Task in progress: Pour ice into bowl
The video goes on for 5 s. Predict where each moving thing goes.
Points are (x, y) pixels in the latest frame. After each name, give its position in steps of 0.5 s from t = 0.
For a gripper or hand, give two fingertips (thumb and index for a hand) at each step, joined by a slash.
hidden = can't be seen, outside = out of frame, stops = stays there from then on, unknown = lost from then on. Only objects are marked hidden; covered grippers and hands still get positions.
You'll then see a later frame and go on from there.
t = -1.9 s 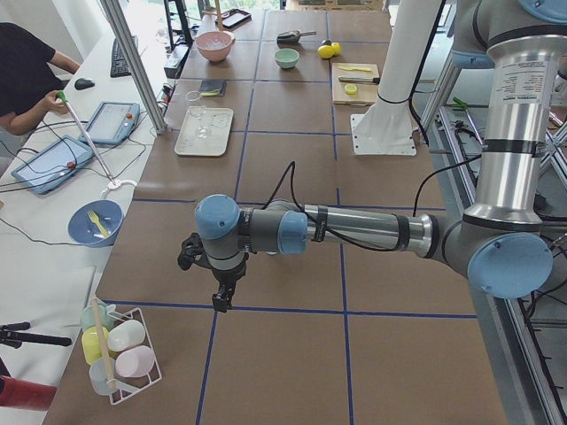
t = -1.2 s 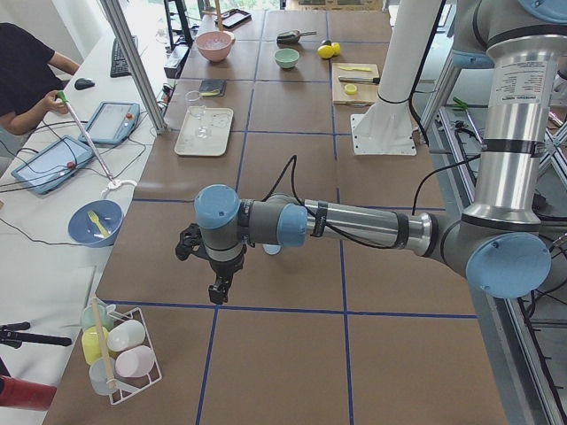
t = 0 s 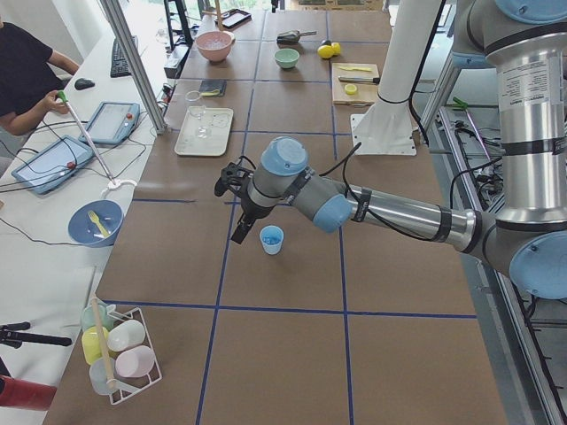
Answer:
green bowl: (286, 58) (286, 58) (286, 58) (286, 58) (287, 57) (288, 56) (286, 61) (282, 71) (279, 82) (280, 93) (284, 106)
robot's left gripper: (236, 239)/(250, 214) (257, 231)/(265, 207) (259, 227)/(266, 205) (260, 227)/(267, 204) (263, 227)/(270, 204) (263, 227)/(270, 204) (280, 225)/(285, 202) (292, 238)/(294, 215) (290, 251)/(291, 228) (282, 252)/(282, 230) (278, 253)/(278, 232)
robot's right gripper: (276, 14)/(278, 10) (276, 25)/(279, 21) (286, 46)/(289, 41) (289, 54)/(291, 49) (289, 58)/(291, 54) (292, 57)/(292, 56) (290, 53)/(290, 53) (280, 57)/(280, 57) (283, 78)/(283, 77) (287, 90)/(288, 89) (291, 104)/(291, 104)

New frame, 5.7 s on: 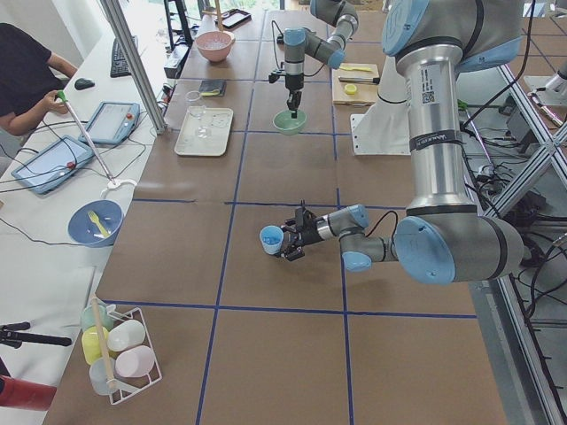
light blue cup: (272, 240) (271, 238) (269, 238) (263, 233) (253, 219) (249, 206) (255, 191) (262, 178) (271, 168) (279, 159) (281, 157)
green bowl: (290, 122) (292, 130) (294, 137) (292, 145) (288, 152) (285, 157) stops
robot's left gripper: (275, 255)/(275, 234) (269, 255)/(270, 234) (265, 249)/(265, 231) (257, 245)/(257, 230) (242, 226)/(245, 211) (241, 217)/(244, 203) (243, 205)/(247, 192) (256, 184)/(260, 174) (269, 167)/(273, 163) (274, 158)/(278, 161) (274, 149)/(279, 158)
robot's right gripper: (296, 118)/(296, 117) (300, 124)/(300, 123) (299, 133)/(299, 132) (297, 140)/(298, 139) (291, 148)/(292, 147) (286, 149)/(290, 144) (282, 134)/(288, 128) (280, 111)/(286, 106) (282, 104)/(288, 99) stops

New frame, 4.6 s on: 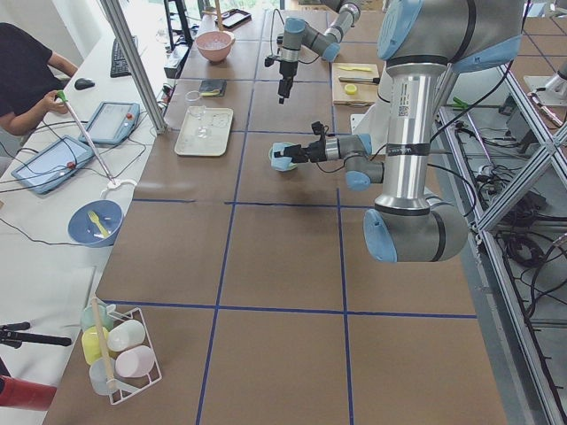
light blue cup: (282, 157) (281, 157) (281, 156) (280, 154) (280, 152) (281, 150) (281, 148) (282, 145) (282, 146) (282, 152) (270, 165)
robot's left gripper: (274, 155)/(279, 160) (274, 149)/(278, 159) (274, 148)/(277, 161) (274, 146)/(276, 161) (274, 144)/(276, 160) (274, 141)/(276, 157) (274, 138)/(276, 153) (275, 137)/(278, 151) (275, 139)/(281, 151) (273, 151)/(282, 157) (260, 167)/(269, 167)
robot's right gripper: (283, 104)/(288, 98) (283, 104)/(288, 98) (283, 103)/(288, 98) (283, 103)/(288, 98) (283, 102)/(288, 97) (283, 102)/(288, 97) (283, 103)/(288, 98) (283, 103)/(288, 98) (284, 103)/(289, 98) (284, 104)/(290, 99) (285, 116)/(290, 111)

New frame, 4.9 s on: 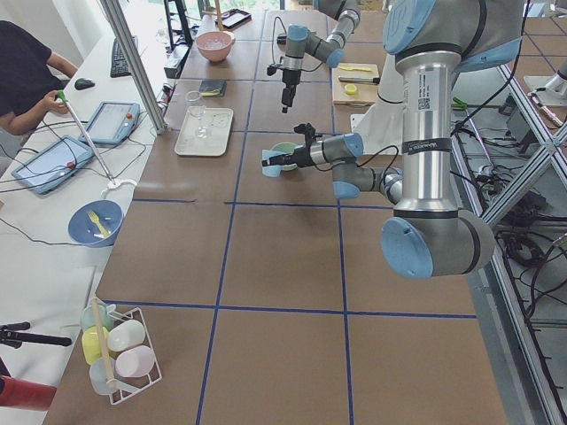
light blue cup: (271, 163) (264, 175) (258, 188) (252, 200) (251, 213) (259, 219) (269, 224) (271, 228) (270, 230) (271, 233) (273, 237)
green bowl: (285, 157) (285, 157) (285, 157) (285, 157) (284, 154) (283, 131) (281, 106) (282, 88) (283, 79) (284, 73) (284, 66)
robot's left gripper: (262, 164)/(272, 164) (253, 182)/(262, 176) (247, 193)/(256, 185) (244, 207)/(254, 198) (244, 222)/(253, 210) (250, 234)/(256, 219) (264, 235)/(267, 219) (265, 238)/(268, 223) (264, 240)/(266, 225) (264, 246)/(267, 229) (265, 247)/(269, 226)
robot's right gripper: (286, 113)/(291, 107) (284, 136)/(289, 129) (287, 149)/(292, 140) (289, 152)/(291, 149) (289, 149)/(289, 148) (285, 126)/(285, 126) (286, 101)/(286, 100) (286, 84)/(286, 84) (287, 76)/(287, 76) (286, 70)/(287, 69) (288, 62)/(288, 62)

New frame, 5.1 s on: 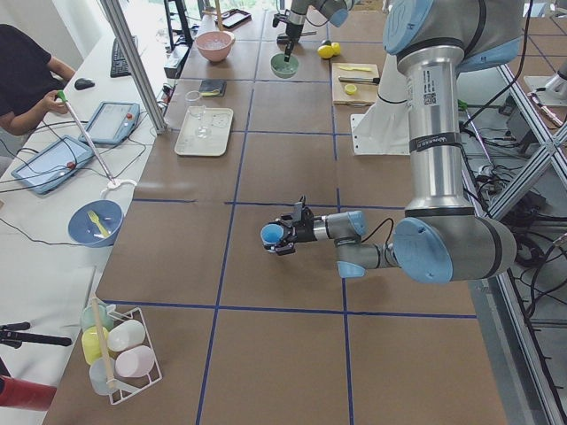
green bowl: (284, 66) (287, 62) (289, 59) (289, 56) stops
robot's left gripper: (265, 246)/(269, 225) (267, 236)/(272, 216) (262, 224)/(270, 205) (251, 217)/(262, 199) (232, 214)/(245, 197) (214, 214)/(229, 198) (209, 224)/(225, 208) (207, 238)/(224, 219) (220, 284)/(236, 258) (237, 303)/(250, 274) (230, 305)/(242, 274)
robot's right gripper: (288, 61)/(288, 61) (290, 58)/(290, 58) (291, 55)/(291, 54) (290, 48)/(290, 48) (291, 47)/(291, 47) (291, 47)/(292, 46) (287, 35)/(286, 27) (290, 17)/(287, 8) (295, 5)/outside stops

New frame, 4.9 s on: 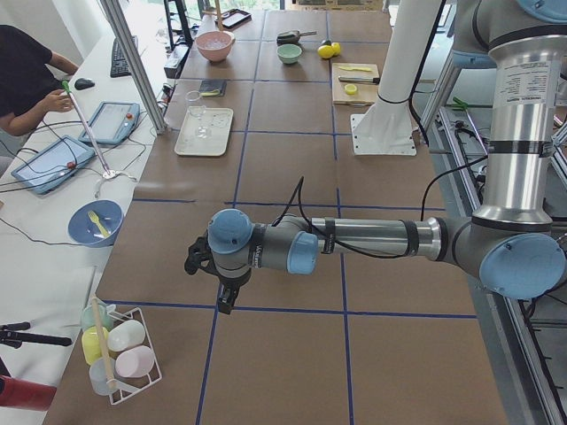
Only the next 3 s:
hand on the left: (64, 90)/(72, 98) (64, 91)/(71, 99) (64, 92)/(71, 99) (63, 93)/(70, 99) (60, 89)/(68, 98) (56, 86)/(65, 98) (53, 83)/(64, 97)
robot's left gripper: (231, 305)/(243, 275) (230, 295)/(240, 264) (229, 294)/(239, 263) (228, 296)/(238, 265) (227, 297)/(237, 266) stops

